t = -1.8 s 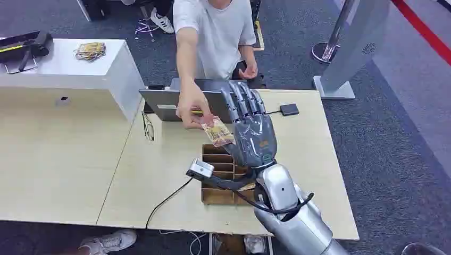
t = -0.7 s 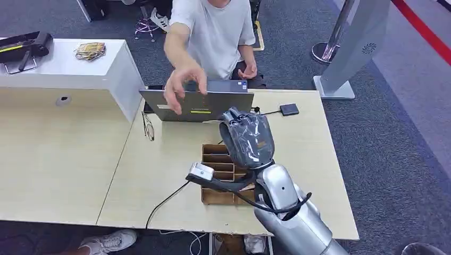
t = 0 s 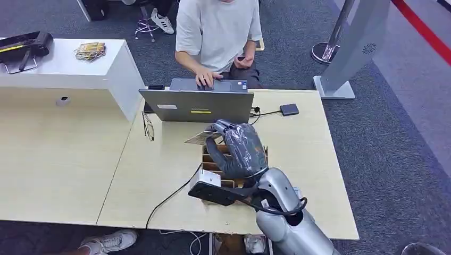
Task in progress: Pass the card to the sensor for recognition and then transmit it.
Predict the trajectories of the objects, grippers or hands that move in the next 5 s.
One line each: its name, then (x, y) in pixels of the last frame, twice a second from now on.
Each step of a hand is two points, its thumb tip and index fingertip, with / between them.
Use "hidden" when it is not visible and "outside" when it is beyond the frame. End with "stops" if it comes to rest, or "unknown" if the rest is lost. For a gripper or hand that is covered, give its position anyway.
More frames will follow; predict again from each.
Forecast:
yellow patterned card: (201, 138) (204, 152) (219, 158) (240, 160) (257, 167) (270, 172) (284, 180) (296, 193) (303, 204) (300, 206) (293, 206)
robot hand: (209, 138)/(209, 130) (214, 152)/(215, 143) (227, 159)/(232, 148) (249, 161)/(254, 151) (265, 168)/(269, 158) (278, 173)/(282, 164) (291, 182)/(297, 173) (303, 195)/(309, 185) (311, 206)/(316, 195) (307, 208)/(311, 197) (300, 208)/(303, 198)
human hand on the right: (239, 62)/(235, 60) (231, 61)/(225, 57) (234, 63)/(228, 58) stops

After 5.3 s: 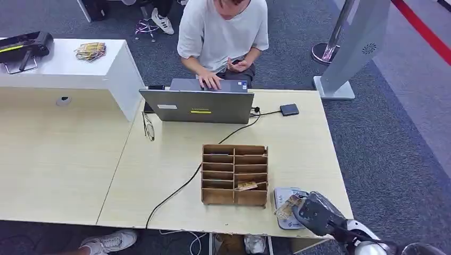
yellow patterned card: (289, 206) (286, 203) (287, 200) (286, 198) (283, 198) (280, 198) (283, 197) (294, 197) (299, 197) (295, 197) (290, 197)
robot hand: (295, 209)/(299, 198) (293, 205)/(295, 194) (292, 201)/(292, 191) (291, 199)/(289, 189) (288, 198)/(286, 188) (286, 198)/(284, 188) (289, 197)/(288, 187) (301, 198)/(303, 187) (305, 198)/(307, 187) (300, 198)/(299, 187) (295, 197)/(293, 188)
human hand on the left: (223, 80)/(220, 89) (223, 80)/(218, 90) (222, 80)/(218, 90) (222, 80)/(217, 90) (222, 80)/(215, 90) (221, 80)/(215, 90) (222, 80)/(216, 89) (227, 79)/(216, 88) (228, 70)/(222, 80) (235, 58)/(239, 69) (239, 62)/(245, 70)
human hand on the right: (234, 64)/(228, 59) (234, 64)/(228, 59) (234, 64)/(228, 59) (234, 64)/(229, 59) (234, 64)/(229, 59) (234, 64)/(229, 59) (234, 64)/(229, 60) (234, 64)/(229, 60) (233, 65)/(229, 64) (235, 67)/(228, 73) (238, 67)/(228, 72)

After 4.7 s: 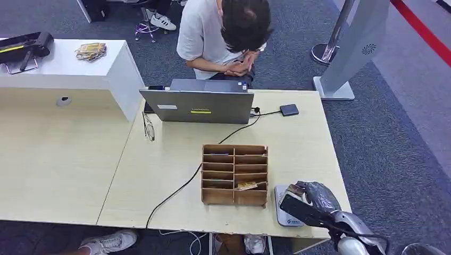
yellow patterned card: (292, 197) (290, 197) (288, 198) (285, 198) (285, 198) (301, 166) (311, 143) (292, 139) (262, 139) (232, 130) (220, 115)
robot hand: (297, 197)/(295, 187) (294, 197)/(292, 188) (292, 198)/(290, 188) (290, 198)/(288, 189) (290, 198)/(288, 189) (307, 169)/(310, 160) (318, 148)/(323, 139) (301, 144)/(304, 134) (271, 143)/(274, 134) (240, 134)/(246, 124) (229, 119)/(236, 108)
human hand on the left: (239, 62)/(245, 70) (239, 62)/(245, 69) (239, 62)/(245, 69) (240, 62)/(245, 68) (233, 46)/(240, 42) (242, 57)/(251, 47) (250, 70)/(264, 50) (248, 85)/(267, 54) (235, 106)/(270, 69) (217, 130)/(263, 101) (214, 133)/(243, 94)

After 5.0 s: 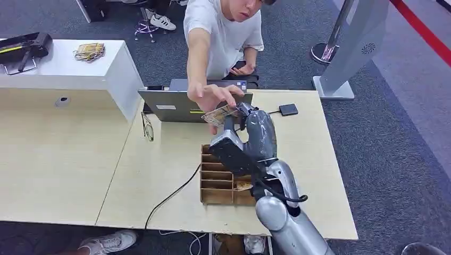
yellow patterned card: (220, 115) (214, 112) hidden hidden hidden hidden hidden (304, 86) (305, 80) (303, 77) (298, 79)
robot hand: (229, 119)/(236, 108) (209, 126)/(224, 90) (211, 141)/(225, 93) (213, 156)/(226, 95) (201, 167)/(228, 104) (206, 170)/(231, 115) (218, 167)/(236, 119) (227, 163)/(239, 119) (230, 163)/(240, 120) (234, 163)/(241, 121) (237, 164)/(242, 122)
human hand on the left: (214, 133)/(243, 94) (207, 127)/(235, 86) (239, 104)/(259, 79) (271, 80)/(283, 72) (277, 87)/(285, 86) (276, 89)/(283, 90) (293, 88)/(302, 88) (300, 86)/(308, 89) (305, 79)/(307, 85) (305, 76)/(305, 84) (297, 80)/(299, 86)
human hand on the right: (237, 69)/(230, 70) (237, 69)/(230, 70) (236, 64)/(229, 66) (236, 59)/(227, 62) (236, 58)/(230, 60) (238, 59)/(232, 60) (239, 60)/(233, 61) (240, 60)/(234, 61) (240, 60)/(234, 61) (240, 59)/(234, 60) (238, 57)/(231, 58)

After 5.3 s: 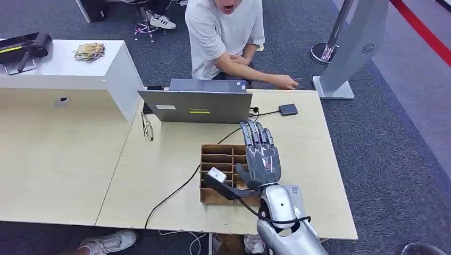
yellow patterned card: (296, 80) (291, 80) (289, 80) (288, 81) hidden hidden hidden (290, 78) (287, 80) stops
robot hand: (238, 165)/(242, 123) (240, 164)/(244, 124) (241, 164)/(245, 124) (243, 163)/(245, 128) (244, 162)/(245, 131) (245, 162)/(246, 132) (247, 164)/(248, 131) (249, 164)/(250, 134) (250, 161)/(251, 143) (251, 159)/(253, 147) (252, 158)/(253, 149)
human hand on the right: (235, 56)/(228, 56) (233, 57)/(225, 55) (233, 57)/(225, 57) (233, 58)/(225, 58) (234, 58)/(226, 58) (234, 58)/(226, 58) (234, 58)/(227, 58) (233, 51)/(228, 49) (233, 16)/(235, 3) (231, 23)/(235, 10) (232, 28)/(236, 15)

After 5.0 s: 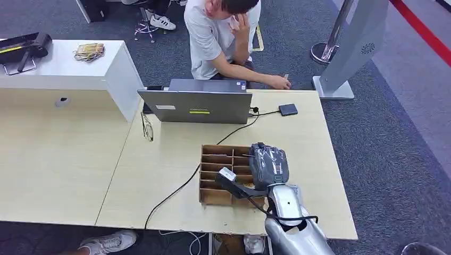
yellow patterned card: (285, 78) (285, 79) hidden (285, 84) (277, 73) (255, 64) (226, 79) (202, 98) (202, 96) (217, 60) (233, 61)
yellow patterned card: (253, 156) (251, 151) (252, 146) (234, 144) (225, 138) (217, 126) (208, 114) (204, 105) (201, 101) (217, 62) (233, 62)
robot hand: (252, 158)/(253, 149) (250, 153)/(251, 145) (247, 147)/(248, 139) (244, 148)/(244, 138) (240, 143)/(238, 133) (232, 131)/(231, 121) (223, 118)/(222, 106) (218, 107)/(217, 94) (214, 104)/(213, 89) (195, 118)/(209, 63) (180, 126)/(206, 67)
human hand on the left: (288, 81)/(290, 87) (288, 81)/(290, 87) (286, 84)/(287, 89) (287, 83)/(285, 88) (280, 72)/(277, 78) (252, 63)/(255, 65) (217, 73)/(226, 70) (199, 91)/(204, 91) (198, 94)/(197, 97) (210, 61)/(217, 58) (228, 58)/(233, 65)
human hand on the right: (232, 28)/(236, 15) (233, 26)/(237, 15) (232, 51)/(233, 41) (226, 52)/(229, 43) (217, 50)/(219, 42) (213, 57)/(208, 54) (210, 70)/(201, 74) (211, 71)/(203, 75) (211, 71)/(203, 75) (216, 68)/(207, 72) (236, 61)/(232, 68)

